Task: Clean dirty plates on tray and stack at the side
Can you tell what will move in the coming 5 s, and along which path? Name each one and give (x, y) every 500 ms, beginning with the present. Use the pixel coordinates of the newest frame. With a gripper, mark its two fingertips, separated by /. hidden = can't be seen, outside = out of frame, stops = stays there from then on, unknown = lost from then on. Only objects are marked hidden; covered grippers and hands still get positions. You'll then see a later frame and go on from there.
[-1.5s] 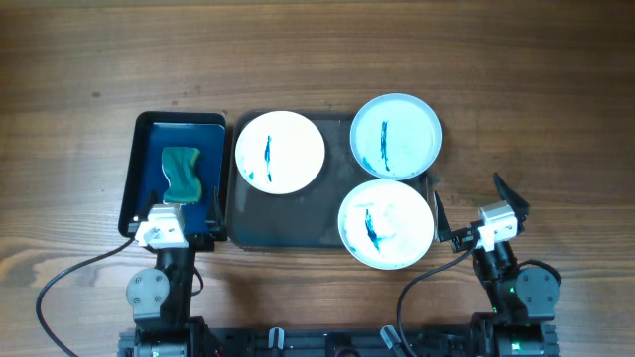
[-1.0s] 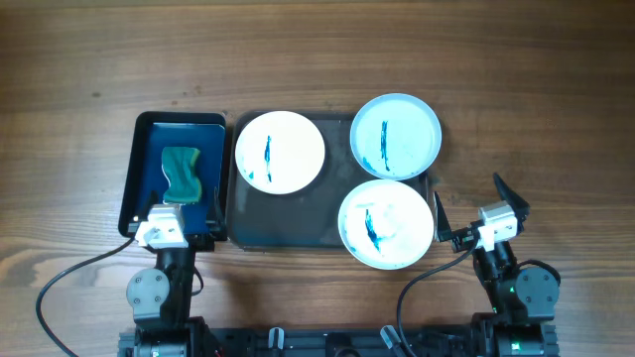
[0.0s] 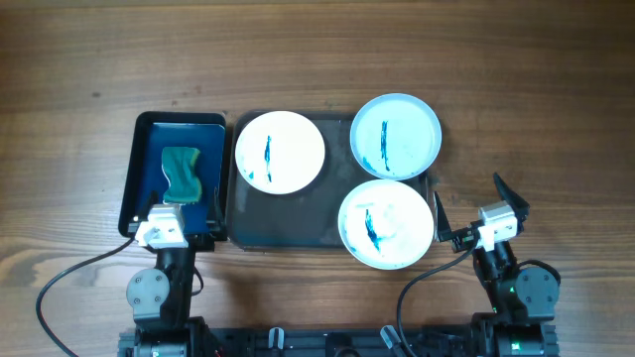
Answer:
green sponge: (182, 176) (182, 176) (182, 176) (182, 176) (182, 176) (182, 176) (182, 176) (184, 177) (204, 164) (253, 148) (292, 162)
robot's left gripper: (156, 191)/(210, 189) (155, 191)/(209, 188) (137, 180)/(195, 175) (179, 116)/(227, 111) (159, 133)/(196, 106) (137, 161)/(183, 138) (150, 185)/(184, 164) (187, 179)/(200, 175) (186, 176)/(186, 176) (274, 141)/(274, 141) (301, 155)/(301, 155)
robot's right gripper: (438, 187)/(493, 172) (439, 185)/(495, 171) (442, 162)/(500, 146) (419, 100)/(466, 96) (320, 143)/(345, 142) (322, 143)/(331, 143) (322, 147)/(323, 147) (322, 146)/(322, 146) (321, 146)/(322, 146) (336, 154)/(336, 154) (332, 155)/(332, 155)

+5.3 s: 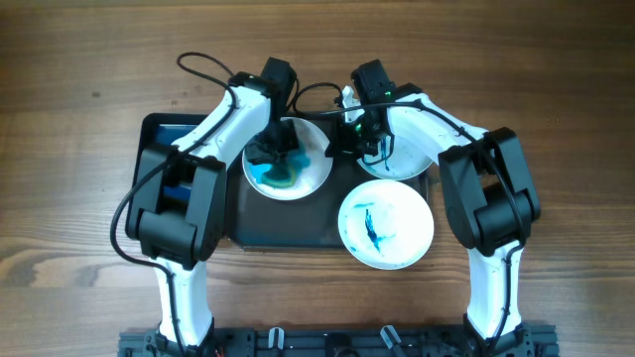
green sponge: (280, 169) (280, 171) (280, 173) (258, 150) (227, 121) (211, 113) (211, 115) (213, 115) (239, 132) (270, 154) (285, 158)
white plate: (288, 159) (287, 159) (287, 159) (288, 157) (295, 146) (313, 107) (290, 163) (283, 180) (287, 169) (292, 156) (293, 152)
robot's left gripper: (281, 161)/(281, 161) (270, 153)/(270, 153) (274, 145)/(274, 145) (301, 146)/(301, 146) (213, 100)/(213, 100) (205, 98)/(205, 98) (205, 101)/(205, 101) (206, 101)/(206, 101) (237, 103)/(237, 103) (277, 146)/(277, 146) (260, 150)/(260, 150)
robot's right gripper: (329, 156)/(329, 156) (329, 155)/(330, 155) (329, 155)/(329, 155) (329, 154)/(329, 154) (346, 145)/(347, 145) (358, 103)/(359, 103) (332, 171)/(333, 171) (308, 157)/(320, 150) (336, 158)/(337, 158) (339, 153)/(339, 153) (336, 150)/(336, 150)

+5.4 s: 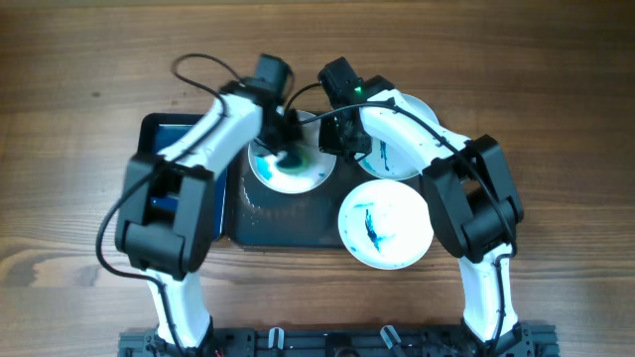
green sponge: (294, 157) (247, 140) (200, 123) (189, 110) (231, 104) (257, 104) (258, 112) (256, 120) (258, 147) (278, 176) (291, 172)
white plate: (293, 152) (299, 142) (305, 133) (343, 135) (431, 157) (483, 170) stops
pale blue plate: (396, 137) (396, 137) (396, 137) (396, 137) (396, 137) (396, 137) (395, 137) (344, 148) (291, 163) (287, 168) (286, 165)
robot's left gripper: (290, 144)/(290, 144) (192, 101)/(192, 101) (189, 110)/(189, 110) (201, 89)/(201, 89) (252, 85)/(252, 85) (252, 81)/(252, 81) (254, 94)/(254, 94) (253, 102)/(253, 102) (253, 117)/(253, 116) (274, 171)/(274, 171) (279, 162)/(280, 162)
robot's right gripper: (338, 150)/(338, 150) (336, 117)/(336, 117) (325, 123)/(325, 123) (425, 102)/(425, 103) (538, 185)/(538, 186) (489, 104)/(516, 116) (435, 135)/(442, 134) (391, 126)/(391, 126) (330, 169)/(331, 169) (330, 170)/(330, 170) (325, 167)/(326, 167)

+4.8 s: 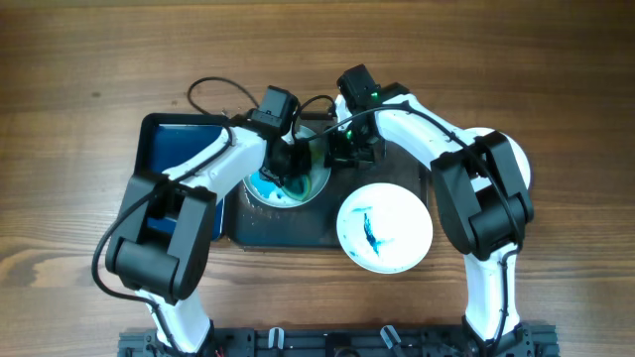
green sponge: (300, 175) (279, 168) (286, 170) (278, 156) (246, 130) (234, 120) (235, 121) (235, 122) (236, 121) (236, 121) (249, 133)
pale blue plate: (287, 166) (285, 165) (283, 165) (300, 146) (328, 114) (383, 115) (455, 139) (497, 155) (491, 161) (485, 167) (484, 169)
white plate: (384, 228) (384, 228) (384, 228) (384, 228) (384, 228) (384, 228) (384, 228) (377, 218) (358, 194) (339, 169) (323, 163)
robot's left gripper: (303, 170)/(303, 170) (306, 167)/(306, 167) (279, 180)/(279, 180) (238, 132)/(238, 132) (229, 103)/(229, 103) (228, 107)/(228, 107) stops
robot's right gripper: (329, 167)/(329, 167) (328, 169)/(328, 169) (325, 170)/(325, 170) (327, 169)/(327, 169) (377, 111)/(377, 111) (373, 100)/(374, 100) (508, 108)/(509, 108) (516, 184)/(533, 202) (428, 249)/(442, 253) (412, 202)/(412, 202) (330, 169)/(349, 171)

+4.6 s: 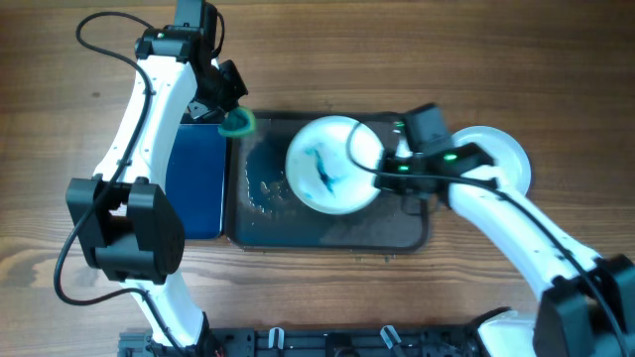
green sponge: (236, 121) (252, 135) (268, 150) (281, 169) (304, 170) (296, 173) (270, 165) (244, 143) (218, 122) (215, 112) (214, 123)
white plate: (335, 165) (320, 163) (304, 161) (303, 159) (306, 162) (303, 167) (300, 168) (301, 161) (302, 154) (387, 153) (489, 158)
robot's left gripper: (232, 106)/(233, 106) (232, 107)/(232, 107) (248, 106)/(249, 106) (285, 157)/(285, 157) (297, 147)/(297, 147) (314, 150)/(314, 150) (321, 161)/(321, 161) (204, 105)/(204, 105) (203, 106)/(204, 106) (220, 97)/(220, 97) (218, 97)/(218, 97)
robot's right gripper: (382, 178)/(383, 179) (330, 153)/(351, 151) (341, 173)/(342, 173) (346, 166)/(346, 166) (348, 164)/(349, 164) (347, 166)/(348, 166) (346, 173)/(346, 173) (396, 121)/(397, 120) (364, 122)/(365, 121) (469, 111)/(469, 111) (519, 193)/(526, 200)

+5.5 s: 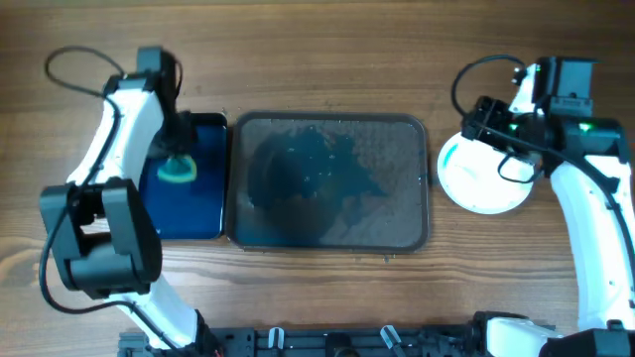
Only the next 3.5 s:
green sponge: (178, 166) (190, 177) stops
robot's left gripper: (176, 149)/(176, 149) (130, 110)/(182, 93) (129, 106)/(181, 89) (130, 107)/(182, 89) (130, 106)/(182, 88) (114, 80)/(170, 61) (138, 185)/(192, 176) (146, 197)/(196, 186)
robot's right gripper: (466, 121)/(505, 137) (475, 104)/(534, 118) (510, 78)/(580, 93) (466, 154)/(528, 148) (446, 183)/(499, 175) stops

